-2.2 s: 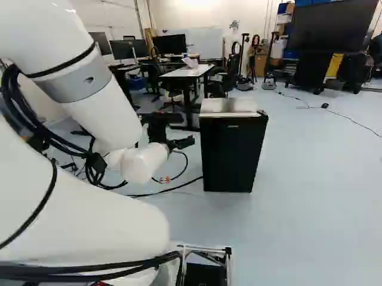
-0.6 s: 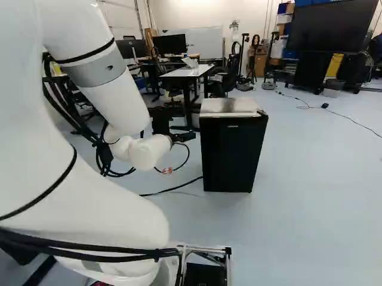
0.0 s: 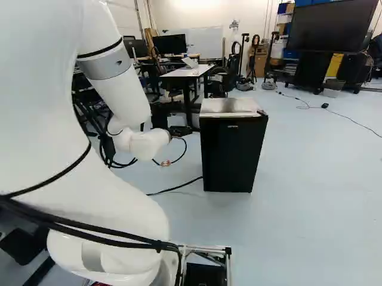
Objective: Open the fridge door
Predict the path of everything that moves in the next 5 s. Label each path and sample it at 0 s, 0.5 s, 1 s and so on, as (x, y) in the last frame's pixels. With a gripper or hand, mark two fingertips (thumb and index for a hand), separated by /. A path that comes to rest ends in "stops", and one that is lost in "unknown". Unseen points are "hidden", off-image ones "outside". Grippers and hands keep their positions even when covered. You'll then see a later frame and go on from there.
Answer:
robot's right gripper: (164, 128)/(189, 129) (161, 125)/(185, 125) (162, 121)/(184, 123) (163, 124)/(184, 128) (166, 126)/(185, 131) (171, 126)/(188, 133) (179, 122)/(194, 132) (184, 119)/(197, 130) (187, 118)/(200, 129) (190, 118)/(202, 129) (189, 119)/(203, 127)

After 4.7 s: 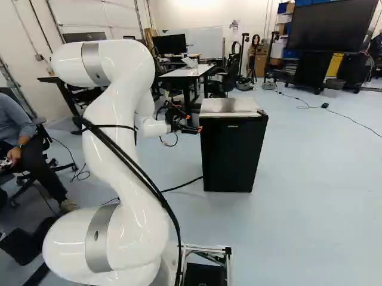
black mini fridge door: (232, 154) (232, 154) (232, 154) (232, 154) (232, 154) (232, 155) (233, 158) (236, 163) (242, 169) (247, 174) (249, 175)
robot's right gripper: (190, 118)/(203, 128) (189, 119)/(203, 127) (191, 119)/(205, 127) (194, 119)/(207, 127) (198, 119)/(211, 127) (201, 121)/(215, 129) (204, 126)/(218, 136) (212, 137)/(223, 150) (226, 146)/(233, 164) (236, 154)/(239, 175) (237, 153)/(241, 173)

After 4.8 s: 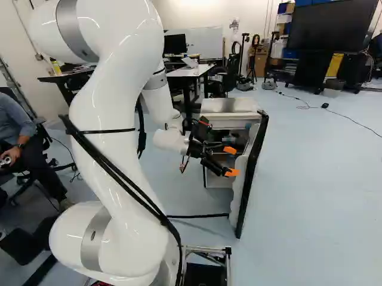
black mini fridge door: (248, 175) (249, 175) (250, 176) (251, 176) (259, 178) (268, 178) (274, 178) stops
human hand: (1, 156)/(10, 166) (1, 154)/(8, 164) (1, 153)/(6, 163) (1, 151)/(4, 162) (1, 151)/(4, 161) (1, 150)/(4, 161) (1, 150)/(4, 161) (1, 150)/(4, 161) (1, 150)/(6, 161) (1, 150)/(8, 161) (4, 150)/(13, 159)
robot's right gripper: (236, 154)/(240, 174) (240, 152)/(243, 172) (244, 149)/(246, 170) (255, 150)/(254, 172) (266, 154)/(262, 177) (281, 157)/(272, 179) (294, 157)/(283, 180) (288, 155)/(281, 179) (276, 147)/(279, 170) (260, 141)/(271, 161) (250, 139)/(264, 157)

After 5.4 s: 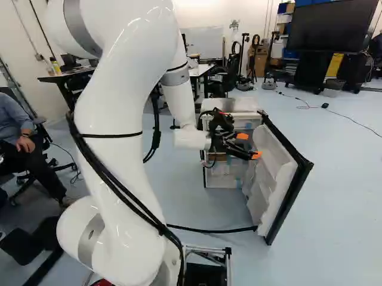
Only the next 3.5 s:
human hand: (18, 150)/(27, 152) (39, 143)/(46, 149) (32, 145)/(38, 151) outside outside outside outside outside
robot's right gripper: (248, 138)/(263, 155) (242, 134)/(258, 150) (230, 129)/(248, 142) (211, 126)/(233, 136) (192, 127)/(215, 133) (177, 131)/(202, 134) (168, 135)/(194, 136) (164, 136)/(191, 137)

